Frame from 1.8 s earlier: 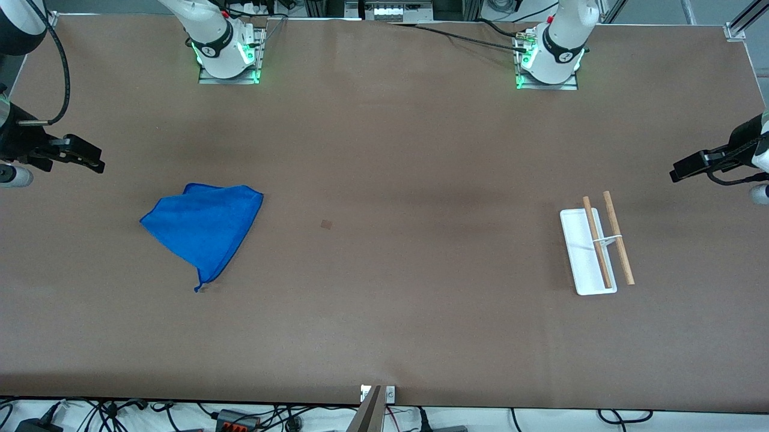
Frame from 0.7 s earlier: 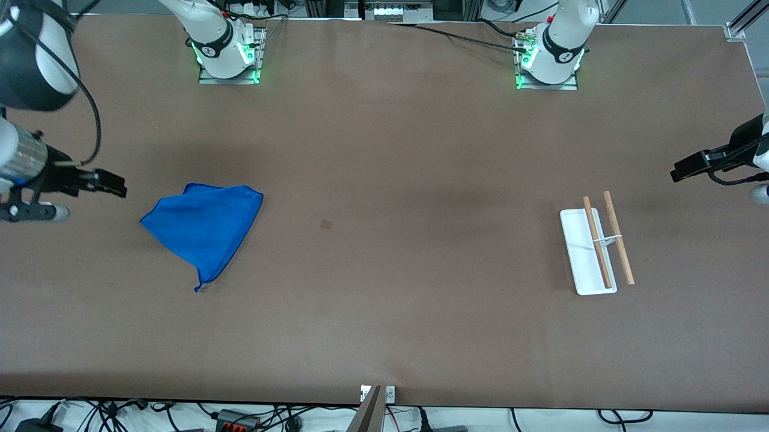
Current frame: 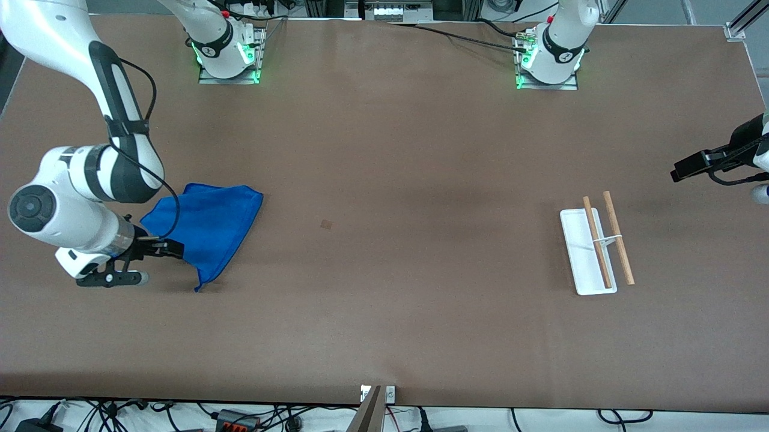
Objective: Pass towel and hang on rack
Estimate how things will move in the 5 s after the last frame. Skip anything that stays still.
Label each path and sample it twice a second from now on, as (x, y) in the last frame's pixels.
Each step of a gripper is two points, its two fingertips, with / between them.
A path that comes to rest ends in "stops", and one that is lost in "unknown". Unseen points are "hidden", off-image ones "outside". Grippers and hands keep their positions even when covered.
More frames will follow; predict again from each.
blue towel: (207, 226) (207, 226) (207, 226) (207, 226) (208, 226) (226, 234) (334, 246) (416, 229) (456, 200) (461, 194) (467, 188)
robot's left gripper: (674, 177)/(719, 168) (674, 177)/(719, 168) (674, 177)/(719, 168) (674, 177)/(719, 168) (674, 177)/(719, 168) (674, 177)/(719, 168) (671, 176)/(715, 167) (640, 184)/(677, 177) (618, 187)/(652, 184) (584, 199)/(609, 214) (537, 194)/(554, 223)
robot's right gripper: (142, 256)/(178, 255) (166, 269)/(199, 270) (189, 274)/(219, 277) (197, 279)/(215, 281) (208, 282)/(208, 282) (228, 279)/(229, 279) (321, 242)/(321, 242) (431, 190)/(432, 190) (482, 162)/(483, 161) (491, 160)/(491, 159) (492, 159)/(493, 158)

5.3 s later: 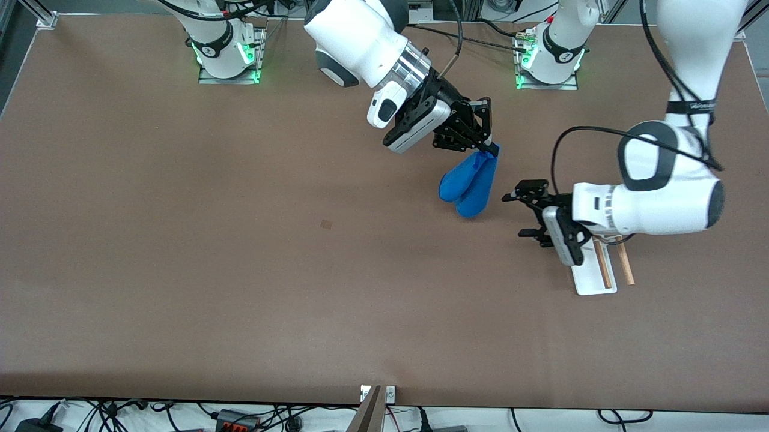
blue towel: (470, 184) (469, 189) (470, 188) (471, 187) (470, 188) (466, 193) (468, 194) (488, 206) (536, 223) (582, 228) (600, 234)
robot's left gripper: (504, 199)/(519, 232) (492, 204)/(502, 236) (496, 203)/(499, 239) (486, 198)/(484, 233) (478, 196)/(475, 230) (469, 204)/(468, 220) (468, 212)/(468, 213) (496, 219)/(496, 220) (560, 207)/(561, 208) (616, 210)/(617, 211) (643, 223)/(643, 223)
robot's right gripper: (495, 156)/(496, 156) (495, 156)/(496, 156) (494, 157)/(495, 157) (497, 156)/(498, 156) (497, 156)/(498, 156) (497, 156)/(498, 156) (497, 157)/(498, 156) (488, 161)/(506, 150) (414, 199)/(455, 188) (325, 212)/(364, 209) (207, 243)/(247, 244)

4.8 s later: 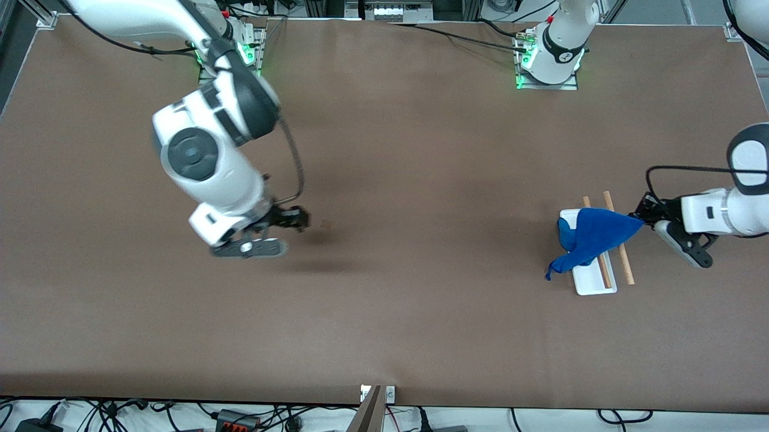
robot's left gripper: (629, 218)/(630, 219) (649, 225)/(650, 225) (648, 231)/(648, 232) (646, 236)/(650, 240) (651, 228)/(669, 247) (678, 220)/(699, 244) (699, 212)/(727, 234) (699, 210)/(729, 230) (688, 209)/(718, 231) (653, 205)/(683, 232) (615, 158)/(649, 193)
robot's right gripper: (260, 230)/(300, 229) (168, 238)/(211, 240) (67, 220)/(114, 221) (30, 188)/(80, 192) (49, 181)/(96, 184) (56, 176)/(102, 179) (51, 174)/(99, 177) (49, 174)/(97, 177) (53, 175)/(100, 177) (53, 174)/(101, 176) (52, 169)/(100, 171)

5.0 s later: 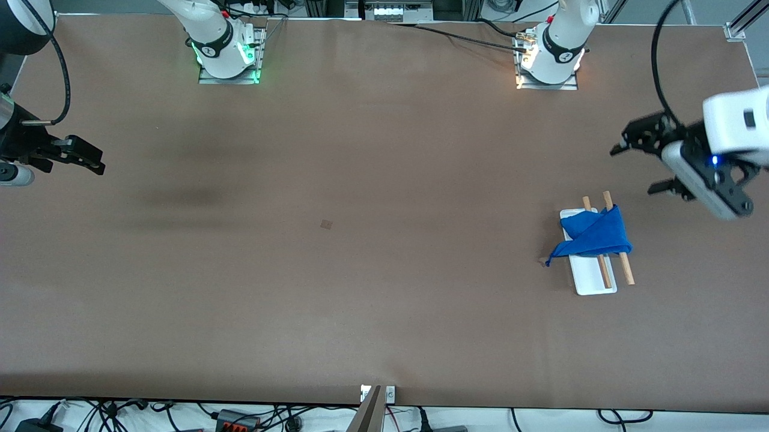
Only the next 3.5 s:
robot's left gripper: (614, 153)/(648, 189) (666, 156)/(705, 173) (682, 138)/(720, 142) (665, 140)/(705, 144) (663, 156)/(707, 154) (672, 148)/(719, 144) (667, 156)/(714, 153) (665, 157)/(711, 153)
robot's right gripper: (52, 169)/(100, 171) (55, 170)/(103, 171) (58, 166)/(105, 167) (58, 157)/(105, 159) stops

